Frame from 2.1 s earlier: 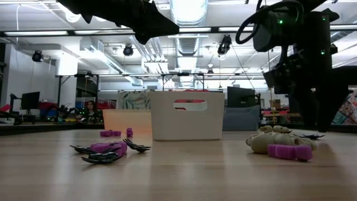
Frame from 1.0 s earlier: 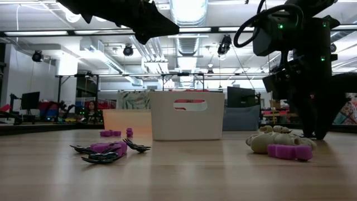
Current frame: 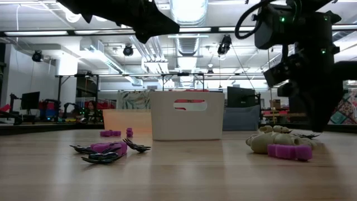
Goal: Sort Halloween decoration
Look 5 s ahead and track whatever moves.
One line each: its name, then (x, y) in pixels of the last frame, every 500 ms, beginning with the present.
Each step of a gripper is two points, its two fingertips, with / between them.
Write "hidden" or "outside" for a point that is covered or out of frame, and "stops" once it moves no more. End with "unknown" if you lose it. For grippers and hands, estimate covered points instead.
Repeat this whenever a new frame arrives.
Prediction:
robot's left gripper: (178, 30)/(178, 28) (180, 20)/(181, 18) stops
robot's right gripper: (318, 129)/(318, 129) (311, 105)/(311, 105) (315, 117)/(316, 118) (310, 117)/(301, 116) (291, 112)/(297, 116) (322, 121)/(328, 123) (323, 135)/(323, 135) (315, 132)/(315, 132) (316, 124)/(315, 124) (311, 123)/(300, 121) (318, 140)/(303, 134)

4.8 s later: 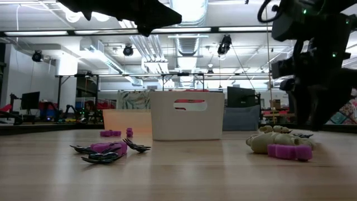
black plastic spider: (302, 136) (302, 136) (302, 136) (302, 136) (302, 136) (302, 136) (302, 136) (302, 136) (295, 127) (287, 117) (281, 109)
robot's right gripper: (314, 131)/(300, 127) (317, 141)/(302, 135) (314, 141)/(297, 135) (313, 146)/(295, 139) (317, 154)/(298, 146) (319, 154)/(307, 149) (316, 152)/(310, 150) (313, 151)/(312, 151) (297, 134)/(297, 134) (294, 125)/(294, 125) (275, 99)/(275, 99)

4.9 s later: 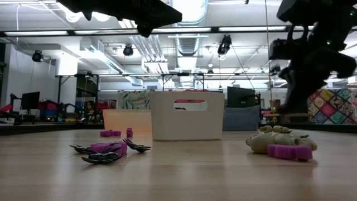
robot's left gripper: (181, 19)/(181, 17) (181, 18)/(181, 17) (180, 20)/(181, 18) (180, 22)/(180, 21) (180, 22)/(180, 21) (179, 24)/(179, 23) (168, 45)/(168, 44) (115, 69)/(114, 67) (43, 63)/(39, 61) outside outside
robot's right gripper: (284, 107)/(284, 107) (236, 76)/(236, 76) (219, 97)/(219, 97) (219, 112)/(219, 112) (215, 111)/(216, 111) (214, 104)/(216, 104) (212, 72)/(213, 73) (222, 46)/(221, 48) (225, 37)/(224, 39) (229, 28)/(227, 31) (225, 28)/(223, 31)

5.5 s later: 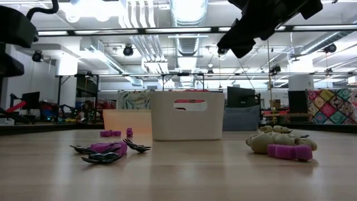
purple foam decoration: hidden hidden hidden hidden hidden hidden hidden (102, 86) (124, 82) (143, 84) (143, 108)
robot's left gripper: outside outside outside outside outside outside (28, 93)/(28, 93) (96, 86)/(96, 86) (129, 80)/(129, 80) (147, 83)/(147, 83) (144, 108)/(144, 108)

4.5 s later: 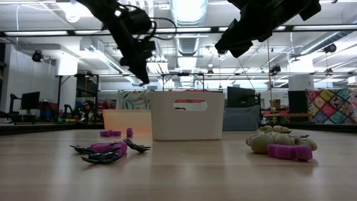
purple foam decoration: (143, 84) (143, 108) hidden hidden hidden hidden hidden hidden hidden hidden hidden
robot's left gripper: (147, 83)/(147, 83) (144, 108)/(144, 108) (142, 123)/(142, 123) (145, 123)/(144, 124) (146, 121)/(145, 121) (154, 82)/(154, 81) (163, 44)/(163, 42) (163, 28)/(163, 27) (164, 14)/(164, 12) stops
robot's right gripper: (219, 45)/(218, 47) (220, 46)/(218, 48) (220, 46)/(218, 48) (219, 47)/(217, 49) (219, 47)/(217, 49) (205, 41)/(205, 43) (228, 60)/(229, 61) (273, 72)/(273, 74) (284, 58)/(282, 60) (271, 88)/(270, 90) (277, 119)/(276, 120)

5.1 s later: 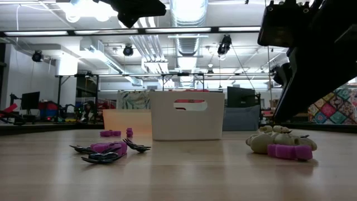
small beige skull: (280, 140) (280, 140) (282, 141) (284, 139) (287, 138) (284, 137) (282, 138) (282, 138) (282, 138) (282, 138) (274, 103)
small beige skull: (257, 141) (257, 141) (252, 141) (250, 141) stops
robot's right gripper: (278, 119)/(276, 120) (270, 127)/(266, 128) (266, 137)/(262, 137) (266, 144)/(264, 142) (265, 140)/(265, 140) (266, 126)/(266, 126) (278, 112)/(279, 113) (273, 118)/(281, 125) (276, 139)/(284, 142) (276, 140)/(280, 141) (271, 116)/(274, 119)

